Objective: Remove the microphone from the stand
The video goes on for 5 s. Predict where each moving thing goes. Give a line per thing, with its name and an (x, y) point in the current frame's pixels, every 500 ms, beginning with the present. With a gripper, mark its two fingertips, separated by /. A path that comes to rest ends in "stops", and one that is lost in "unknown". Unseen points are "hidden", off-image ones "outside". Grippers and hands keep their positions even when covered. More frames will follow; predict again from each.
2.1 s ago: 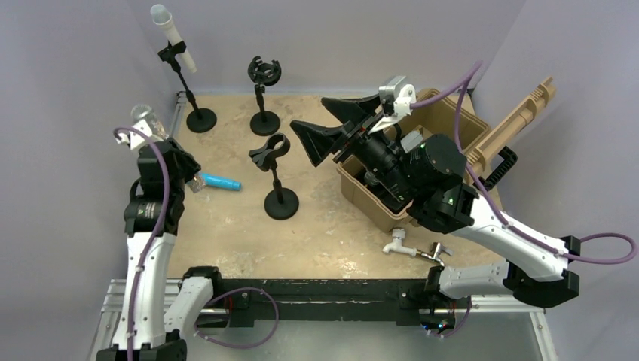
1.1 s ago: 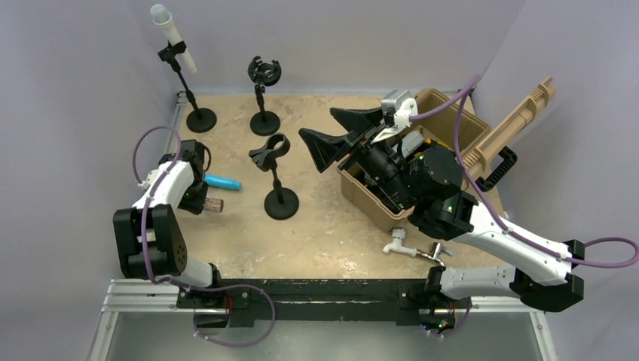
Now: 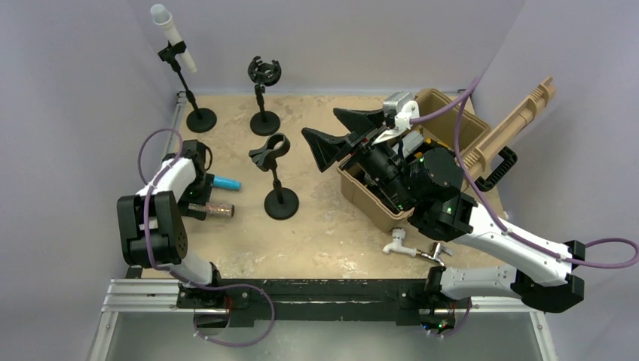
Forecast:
black microphone stand with ring holder: (277, 178) (277, 178) (277, 178) (277, 178) (277, 178) (277, 178) (277, 179) (278, 180) (279, 181) (279, 180) (277, 164)
robot's left gripper: (201, 219)/(207, 193) (192, 194)/(208, 166) (234, 154)/(250, 150) (259, 156)/(270, 156) (261, 150)/(271, 145) (268, 152)/(273, 150) (266, 167)/(273, 165) (257, 165)/(281, 172) (264, 169)/(284, 179) (272, 166)/(281, 170) (272, 148)/(282, 153)
robot's right gripper: (304, 127)/(333, 108) (293, 132)/(321, 113) (286, 138)/(313, 119) (286, 138)/(313, 119) (287, 137)/(314, 119) (287, 137)/(314, 119) (287, 137)/(314, 119) (286, 139)/(313, 120) (293, 139)/(320, 120) (299, 140)/(326, 122) (314, 137)/(341, 120)

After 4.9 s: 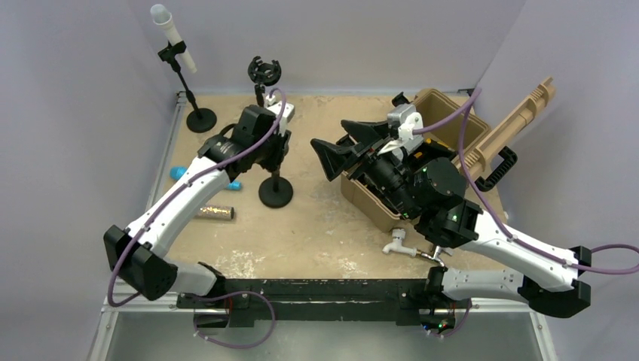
black microphone stand with ring holder: (276, 170) (288, 123) (297, 101) stops
robot's left gripper: (272, 153)/(282, 157) (285, 104)/(295, 107) (295, 87)/(304, 90) (285, 80)/(310, 87) (192, 47)/(225, 47) (157, 73)/(182, 64) (171, 78)/(192, 73) (182, 79)/(193, 78) (187, 77)/(190, 76) (190, 81)/(198, 80) (190, 74)/(195, 74)
robot's right gripper: (313, 138)/(341, 120) (330, 131)/(358, 114) (335, 130)/(363, 114) (329, 132)/(357, 116) (324, 135)/(351, 118) (322, 137)/(350, 120) (305, 142)/(333, 125) stops

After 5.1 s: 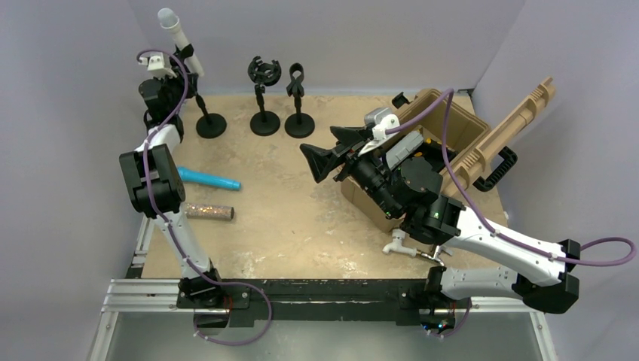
white microphone: (182, 42) (208, 61) (257, 89) (277, 103) (279, 106) (279, 106) (282, 105) hidden hidden hidden hidden
black microphone stand with spring clip: (199, 94) (221, 113) (261, 139) (277, 154) stops
robot's left gripper: (191, 75)/(196, 74) (214, 93)/(220, 93) (263, 120)/(268, 121) (277, 136)/(284, 138) (263, 146)/(280, 153) (250, 126)/(276, 137) (248, 128)/(272, 142) (225, 128)/(254, 137) (232, 129)/(259, 138) (244, 131)/(268, 144) (247, 128)/(274, 142)
robot's right gripper: (302, 143)/(329, 127) (306, 144)/(333, 127) (309, 143)/(335, 125) (295, 129)/(324, 111) (277, 120)/(308, 103) (257, 106)/(289, 91) (253, 97)/(284, 83) (252, 100)/(282, 87) (260, 95)/(290, 85) (267, 90)/(291, 83) (266, 90)/(283, 84)

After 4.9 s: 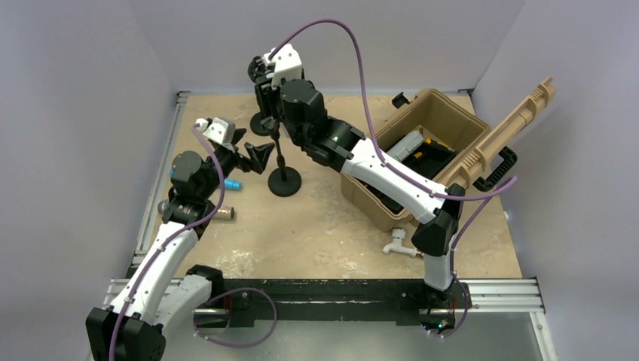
white microphone: hidden hidden hidden hidden (307, 99) (302, 104) (302, 111) (297, 116) (289, 125) (283, 144) (274, 164)
black microphone stand with spring clip: (280, 156) (280, 156) (280, 156) (280, 156) (265, 150) (237, 120) (227, 99) (224, 92) stops
robot's left gripper: (246, 129)/(273, 143) (257, 120)/(279, 132) (268, 116)/(281, 123) (270, 120)/(277, 124) (253, 118)/(262, 121) (221, 80)/(232, 81) (209, 57)/(220, 57) (202, 61)/(225, 60) (202, 91)/(223, 82) (264, 153)/(278, 168) (272, 163)/(282, 174)
robot's right gripper: (266, 90)/(283, 84) (266, 91)/(282, 85) (266, 91)/(282, 85) (272, 90)/(289, 84) (296, 81)/(313, 77) (293, 90)/(310, 83) (295, 97)/(312, 91) (290, 102)/(306, 94) (282, 111)/(297, 102) (275, 130)/(288, 120) (267, 151)/(278, 140)

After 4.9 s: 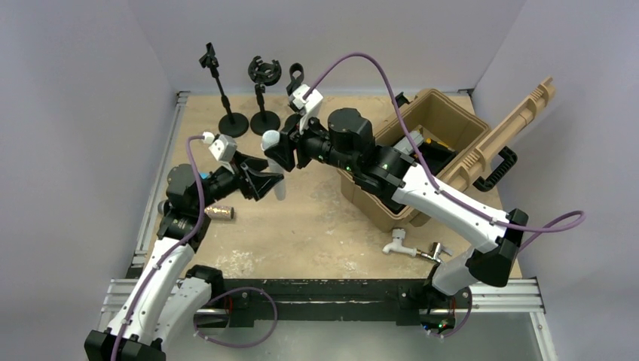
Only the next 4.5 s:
white microphone: (275, 164) (274, 166) (244, 169) (190, 212) (185, 234) (189, 240) stops
robot's left gripper: (272, 162)/(282, 174) (277, 166)/(282, 172) (248, 168)/(257, 167) (183, 220)/(188, 210) (180, 242)/(182, 233) (187, 249)/(187, 240) (192, 251)/(192, 233) (188, 247)/(189, 220) (197, 185)/(215, 159) (231, 112)/(256, 122)
robot's right gripper: (268, 150)/(279, 139) (264, 151)/(274, 141) (273, 136)/(300, 121) (278, 132)/(305, 118) (279, 132)/(306, 117) (280, 131)/(307, 116) (279, 131)/(306, 116) (283, 127)/(310, 112) (312, 110)/(344, 96) (451, 90)/(481, 88)

